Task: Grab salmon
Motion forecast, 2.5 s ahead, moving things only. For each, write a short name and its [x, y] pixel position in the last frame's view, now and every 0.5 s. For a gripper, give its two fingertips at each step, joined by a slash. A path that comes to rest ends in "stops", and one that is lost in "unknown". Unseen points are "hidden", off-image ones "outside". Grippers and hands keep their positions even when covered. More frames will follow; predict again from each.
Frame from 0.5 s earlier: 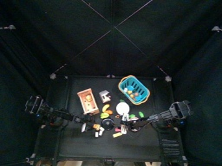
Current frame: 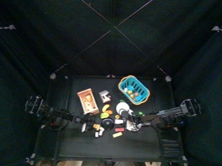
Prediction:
right gripper: [121, 125]/[121, 124] [127, 126]/[124, 121] [123, 130]/[122, 123] [122, 130]/[121, 123] [121, 130]/[120, 124] [120, 131]/[120, 124]

